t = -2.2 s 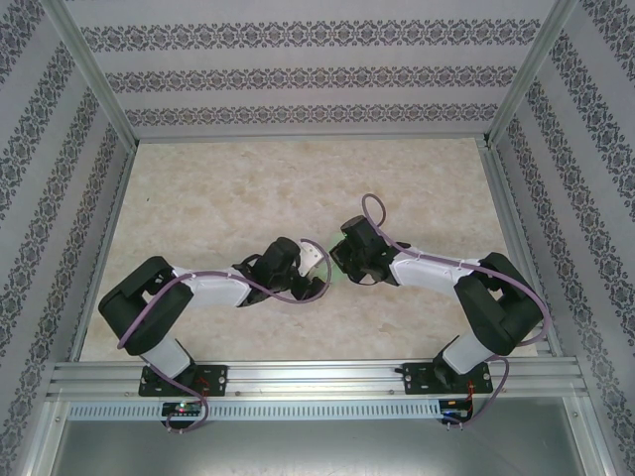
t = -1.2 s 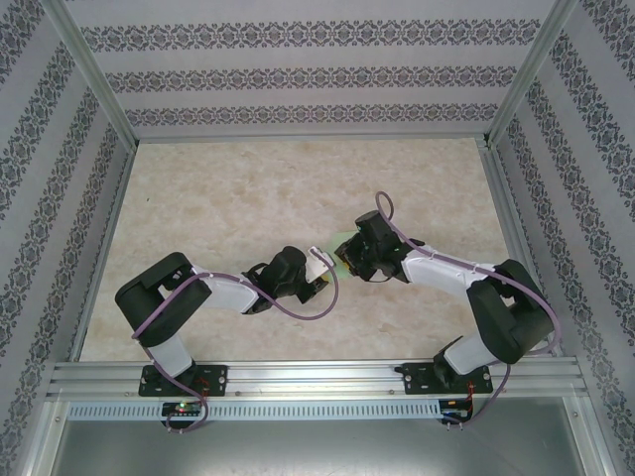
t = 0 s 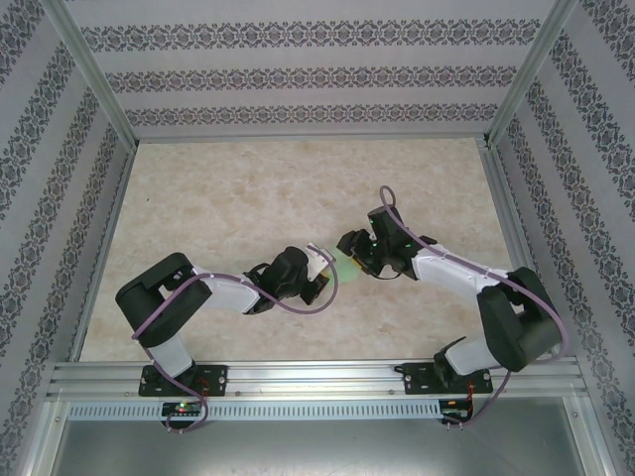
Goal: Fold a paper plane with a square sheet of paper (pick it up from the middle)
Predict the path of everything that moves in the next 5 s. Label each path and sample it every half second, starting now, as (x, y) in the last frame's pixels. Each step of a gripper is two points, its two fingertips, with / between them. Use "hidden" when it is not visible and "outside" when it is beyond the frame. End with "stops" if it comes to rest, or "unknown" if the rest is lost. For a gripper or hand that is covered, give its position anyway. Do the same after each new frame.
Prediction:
robot's left gripper: (326, 277)/(326, 277) (330, 280)/(330, 280) (324, 280)/(325, 280) (322, 277)/(322, 277) (321, 276)/(322, 276) (310, 271)/(320, 270) (316, 270)/(320, 270) (322, 276)/(324, 276) stops
robot's right gripper: (339, 249)/(351, 260) (346, 260)/(356, 266) (340, 266)/(348, 271) (332, 264)/(341, 269) (330, 264)/(341, 269) stops

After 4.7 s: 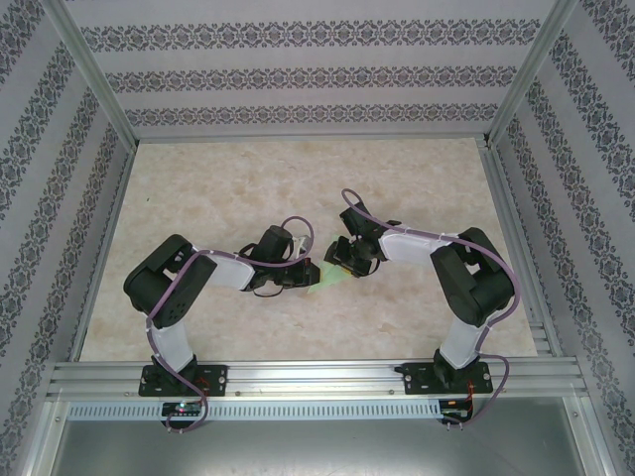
robot's right gripper: (330, 265)/(344, 273) (330, 266)/(344, 273) (330, 266)/(344, 273) (329, 266)/(344, 274) (329, 266)/(344, 274) (329, 266)/(344, 273) (339, 247)/(349, 252) (328, 264)/(329, 264) (336, 260)/(337, 260) (331, 254)/(333, 254) (324, 263)/(326, 263)

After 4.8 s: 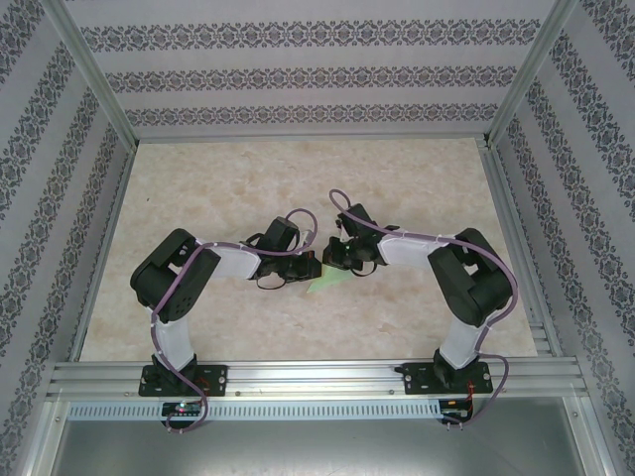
robot's right gripper: (324, 262)/(325, 263) (332, 267)/(333, 268) (333, 267)/(334, 268) (331, 266)/(332, 266) (329, 267)/(330, 268) (355, 259)/(355, 259) (339, 251)/(340, 251) (348, 257)/(349, 257) (374, 239)/(375, 240) (336, 259)/(337, 260) (331, 262)/(332, 262)

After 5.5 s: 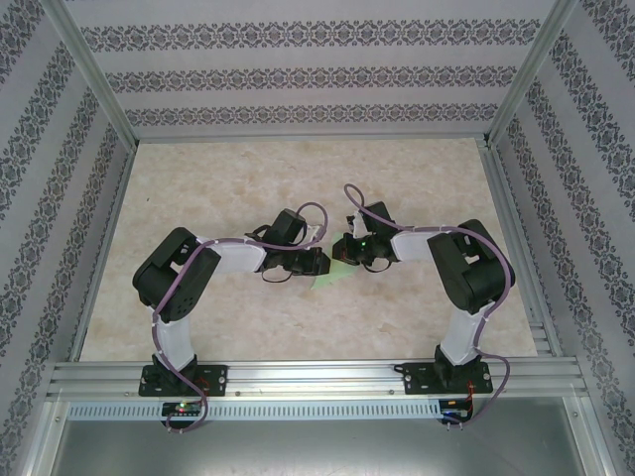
light green folded paper: (338, 261) (338, 261) (338, 261) (338, 261) (338, 261) (338, 261) (338, 261) (339, 260) (339, 260) (337, 261) (354, 243)
robot's left gripper: (329, 270)/(331, 270) (324, 280)/(326, 280) (319, 285)/(320, 285) (311, 293)/(312, 293) (328, 269)/(328, 269) (327, 275)/(327, 275) (313, 292)/(313, 293) (322, 276)/(323, 276) stops
robot's right gripper: (332, 256)/(333, 257) (332, 257)/(333, 257) (332, 257)/(333, 257) (332, 257)/(334, 257) (332, 257)/(333, 257) (332, 257)/(333, 257) (332, 257)/(334, 257) (332, 257)/(333, 257) (332, 255)/(334, 256) (323, 267)/(324, 268) (348, 242)/(350, 243)

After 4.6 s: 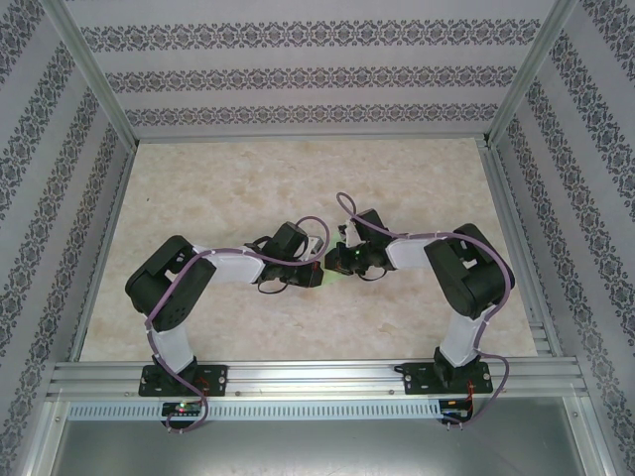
light green folded paper: (336, 262) (360, 238) (350, 245) (342, 253) (336, 260) (336, 260) (333, 261) (329, 263) (328, 265) (327, 263) (323, 245)
robot's left gripper: (321, 281)/(321, 281) (320, 280)/(320, 280) (321, 279)/(321, 279) (324, 273)/(324, 273) (321, 278)/(321, 278) (321, 278)/(321, 278) (315, 277)/(322, 277) (307, 264)/(316, 263) (297, 262)/(309, 260) (280, 266)/(302, 259) (276, 253)/(300, 242)
robot's right gripper: (324, 267)/(326, 267) (356, 234)/(358, 236) (351, 236)/(353, 237) (325, 262)/(327, 262) (330, 259)/(331, 260) (351, 237)/(353, 239) (355, 228)/(364, 235) (337, 250)/(349, 257) (326, 251)/(335, 256) (318, 253)/(323, 257) (318, 238)/(318, 238)

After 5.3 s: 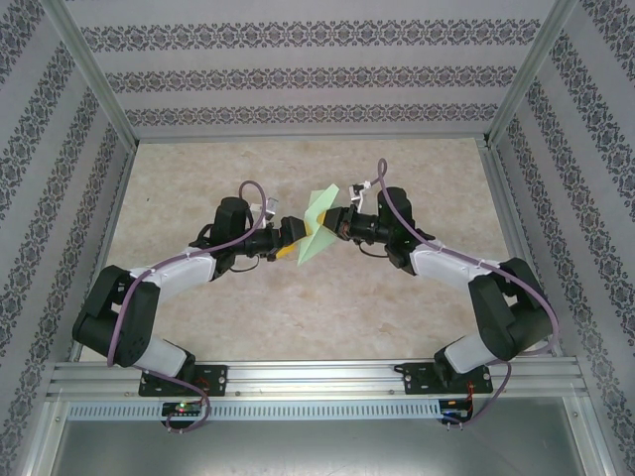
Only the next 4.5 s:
light green folded paper: (319, 223) (317, 218) (315, 212) (314, 209) hidden (289, 241) (289, 241) (289, 242) (291, 246) (308, 258)
robot's left gripper: (295, 246)/(310, 232) (307, 229)/(311, 223) (310, 221)/(311, 220) (295, 214)/(295, 214) (273, 232)/(274, 233) (294, 236)/(314, 239) (242, 223)/(270, 212) (213, 234)/(241, 216) stops
robot's right gripper: (317, 221)/(317, 221) (314, 213)/(314, 214) (317, 215)/(319, 219) (353, 219)/(374, 231) (379, 232)/(404, 247) (379, 239)/(403, 253) (302, 241)/(330, 248) (262, 248)/(285, 252) (271, 262)/(294, 262) (309, 282)/(330, 274)

